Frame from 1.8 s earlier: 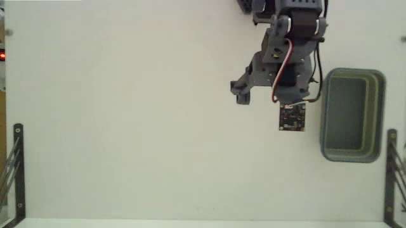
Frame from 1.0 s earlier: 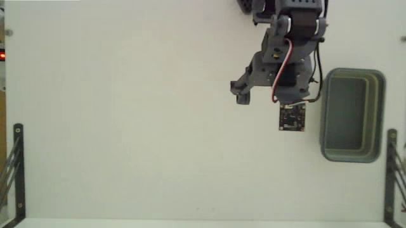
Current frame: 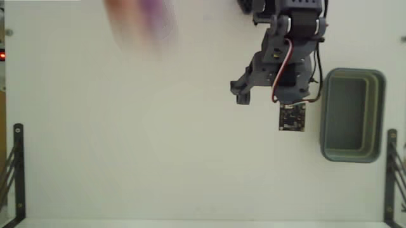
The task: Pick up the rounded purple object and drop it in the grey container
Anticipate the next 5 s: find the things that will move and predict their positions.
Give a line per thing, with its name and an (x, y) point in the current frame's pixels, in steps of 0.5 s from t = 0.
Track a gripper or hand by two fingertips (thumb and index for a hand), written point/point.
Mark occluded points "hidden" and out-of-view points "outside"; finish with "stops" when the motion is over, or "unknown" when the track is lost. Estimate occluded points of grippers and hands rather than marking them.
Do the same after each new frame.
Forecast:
purple ball: (154, 11) (220, 117) (245, 159) stops
human hand: (164, 3)/(150, 43) (226, 106)/(215, 141) outside outside outside outside outside outside outside outside outside

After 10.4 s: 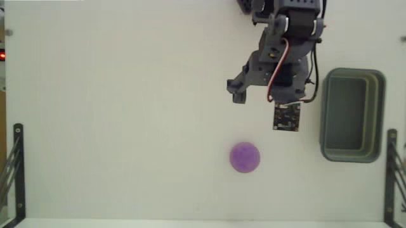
gripper: (273, 96)/(274, 45) (271, 96)/(273, 45) (271, 96)/(273, 45) (266, 96)/(270, 45) (266, 96)/(270, 45) (262, 114)/(267, 62) (258, 136)/(263, 84) (256, 147)/(261, 95) (257, 155)/(262, 102) (256, 161)/(261, 109) (259, 164)/(262, 111)

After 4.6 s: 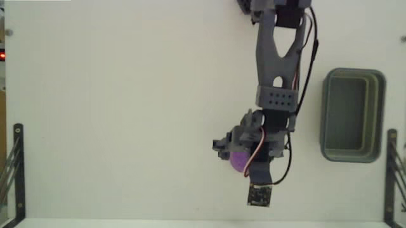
gripper: (256, 162)/(261, 110) (259, 164)/(262, 111) (259, 164)/(262, 111) (258, 166)/(262, 113) (258, 169)/(262, 117) (265, 170)/(267, 117) (261, 170)/(263, 117) stops

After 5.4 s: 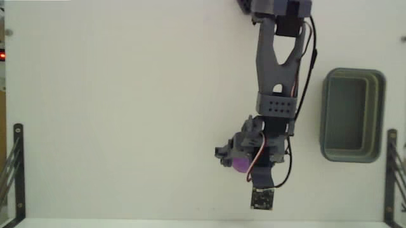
gripper: (258, 170)/(261, 119) (257, 168)/(260, 118) (257, 168)/(260, 117) (256, 167)/(260, 117) (256, 167)/(259, 117) (256, 167)/(259, 118) (256, 167)/(259, 120) (256, 167)/(259, 122) (256, 167)/(259, 124) (256, 168)/(258, 127) (256, 168)/(258, 129)

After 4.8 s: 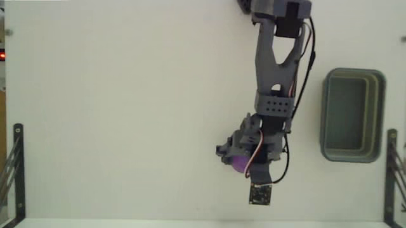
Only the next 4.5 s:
gripper: (256, 168)/(258, 128) (255, 168)/(258, 130) (255, 168)/(258, 133) (255, 168)/(257, 135) (255, 168)/(257, 138) (255, 169)/(257, 140) (256, 169)/(257, 143) (255, 169)/(257, 146) (255, 169)/(257, 148) (255, 169)/(257, 150)

